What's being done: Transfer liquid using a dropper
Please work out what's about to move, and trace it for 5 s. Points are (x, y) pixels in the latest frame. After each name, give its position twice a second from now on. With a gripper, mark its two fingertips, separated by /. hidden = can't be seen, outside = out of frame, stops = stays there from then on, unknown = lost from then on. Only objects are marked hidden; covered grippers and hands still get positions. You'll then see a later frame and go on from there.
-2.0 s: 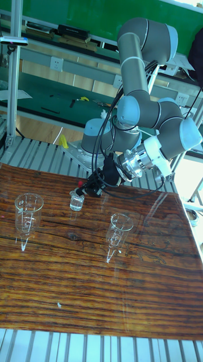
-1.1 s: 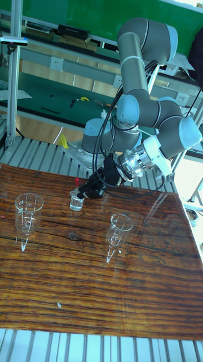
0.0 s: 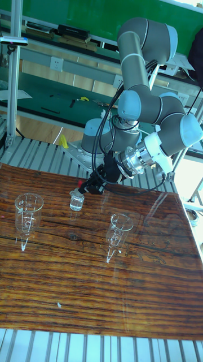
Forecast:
glass dropper with red bulb: (78, 194) (77, 194) (77, 194) (77, 194) (77, 194) (77, 194) (77, 194) (77, 193) (77, 193) (78, 191) (79, 190)
black two-finger gripper: (80, 191)/(82, 185) (80, 192)/(82, 185) (79, 193)/(82, 186) (78, 194)/(81, 186) (78, 193)/(81, 186) (77, 193)/(81, 186) (78, 192)/(81, 187) (78, 192)/(80, 187) (78, 191)/(79, 188) (79, 190)/(80, 187) (80, 188)/(81, 185)

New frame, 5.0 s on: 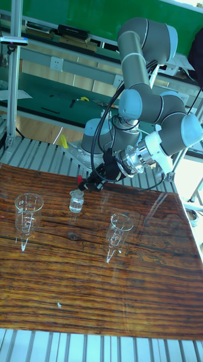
glass dropper with red bulb: (79, 190) (80, 185) (80, 179) (79, 173) (79, 168) (79, 166) (80, 165) (79, 164) (81, 162) (83, 159) (86, 158)
black two-finger gripper: (80, 188)/(81, 185) (81, 183)/(82, 180) (81, 177)/(82, 175) (80, 171)/(81, 169) (79, 166)/(80, 163) (79, 164)/(80, 161) (79, 162)/(80, 160) (79, 160)/(79, 158) (80, 158)/(81, 156) (83, 156)/(83, 154) (85, 155)/(86, 153)

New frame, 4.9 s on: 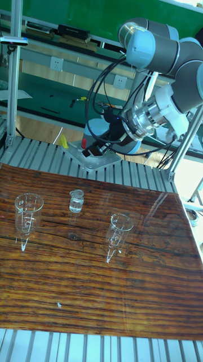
glass dropper with red bulb: (85, 157) (90, 160) (95, 164) (97, 166) (100, 169) (113, 171) (121, 178) (128, 187) (126, 194) (124, 201) (123, 207)
black two-finger gripper: (84, 154)/(85, 152) (90, 157)/(91, 155) (95, 160)/(96, 158) (97, 162)/(98, 160) (100, 164)/(101, 162) (114, 166)/(115, 164) (122, 173)/(123, 171) (128, 182)/(129, 180) (127, 189)/(128, 187) (125, 197)/(126, 194) (124, 202)/(125, 200)

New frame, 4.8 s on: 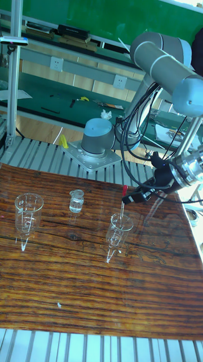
glass dropper with red bulb: (123, 205) (122, 208) (121, 212) (121, 214) (120, 217) (120, 219) (120, 220) (120, 221) stops
black two-finger gripper: (124, 201)/(125, 199) (123, 204)/(124, 202) (122, 208)/(123, 206) (122, 211)/(123, 208) (122, 213)/(123, 211) (122, 216)/(123, 213) (122, 217)/(123, 214) (122, 218)/(123, 215) (122, 219)/(123, 217) (122, 219)/(124, 216) (124, 213)/(126, 210)

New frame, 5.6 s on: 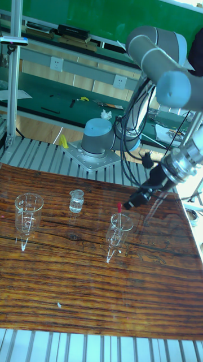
black two-finger gripper: (126, 206)/(129, 203) (121, 202)/(128, 198) (116, 198)/(126, 193) (115, 201)/(125, 197) (114, 204)/(123, 201) (113, 206)/(122, 203) (112, 208)/(121, 205) (113, 209)/(121, 206) (114, 209)/(121, 207) stops

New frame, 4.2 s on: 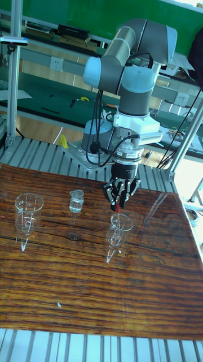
black two-finger gripper: (114, 210)/(121, 207) (114, 210)/(121, 207) (115, 210)/(121, 207) (115, 210)/(121, 208) (115, 210)/(121, 208) (117, 210)/(121, 208) (117, 210)/(121, 208) (117, 210)/(121, 208) (117, 210)/(121, 208) (118, 209)/(122, 208) (119, 208)/(122, 207)

